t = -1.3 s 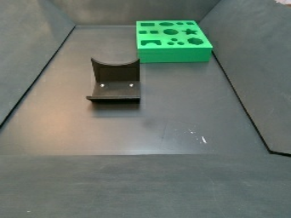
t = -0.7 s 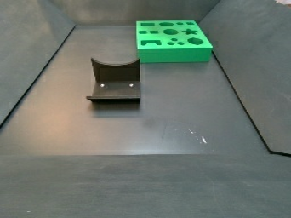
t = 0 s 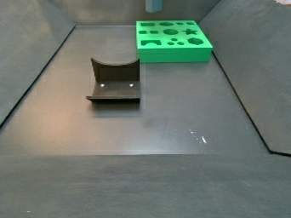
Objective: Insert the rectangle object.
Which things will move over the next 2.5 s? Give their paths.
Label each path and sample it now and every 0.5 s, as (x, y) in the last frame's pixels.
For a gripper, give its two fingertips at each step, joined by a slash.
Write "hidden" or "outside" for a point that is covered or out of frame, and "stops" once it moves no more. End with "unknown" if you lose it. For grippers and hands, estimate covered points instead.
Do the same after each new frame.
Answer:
blue rectangular block: (154, 2) (153, 5) (152, 8) (149, 10) (148, 10) (144, 16)
green shape-sorting board: (173, 41) (172, 41) (172, 41) (171, 40) (170, 40) (166, 41)
robot gripper: outside outside outside (151, 7)/(149, 5) (149, 7)/(148, 5) (146, 16)/(144, 12)

